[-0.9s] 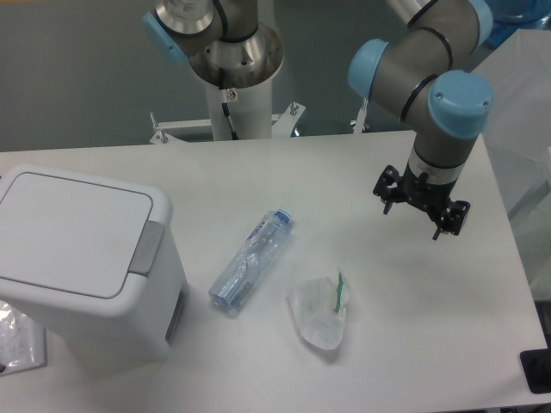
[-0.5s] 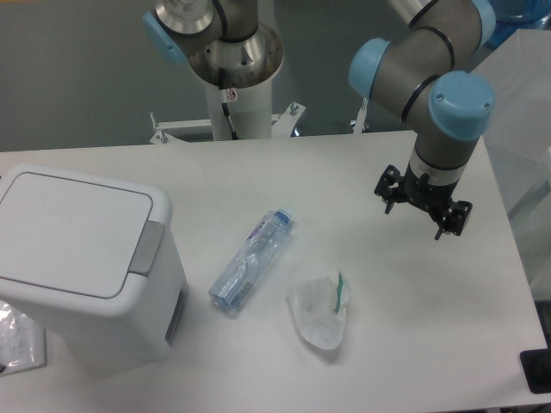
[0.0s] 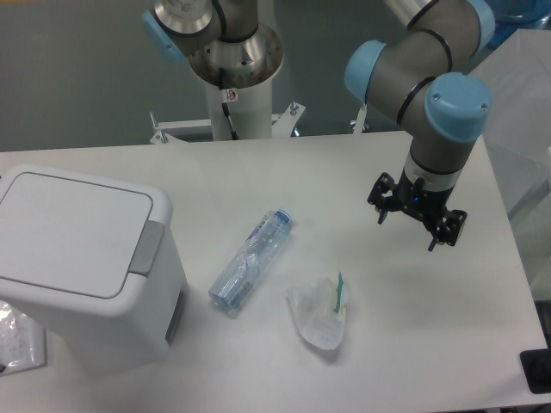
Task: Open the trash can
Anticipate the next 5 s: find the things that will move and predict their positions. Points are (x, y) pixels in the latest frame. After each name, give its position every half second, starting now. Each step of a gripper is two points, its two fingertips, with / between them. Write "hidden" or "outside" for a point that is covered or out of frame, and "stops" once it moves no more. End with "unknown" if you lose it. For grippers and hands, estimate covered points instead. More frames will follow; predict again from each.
gripper: (423, 261)/(377, 237) (404, 273)/(354, 255) (370, 303)/(312, 288) (366, 314)/(305, 299) (326, 311)/(262, 296) (235, 293)/(170, 271) (209, 289)/(144, 265) (208, 297)/(146, 273) (209, 301)/(148, 279) stops

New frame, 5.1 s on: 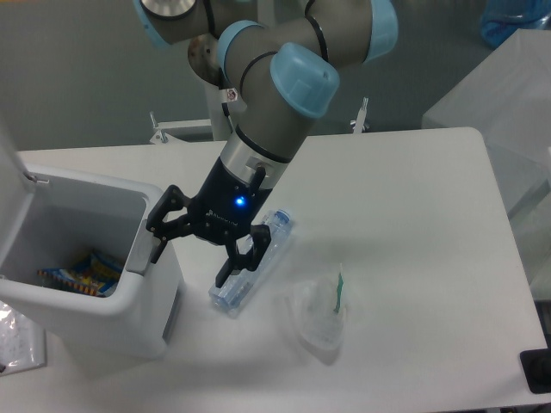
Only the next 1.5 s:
gripper: (209, 302)/(149, 281) (287, 299)/(225, 278) (410, 301)/(351, 281) (443, 293)/(388, 280)

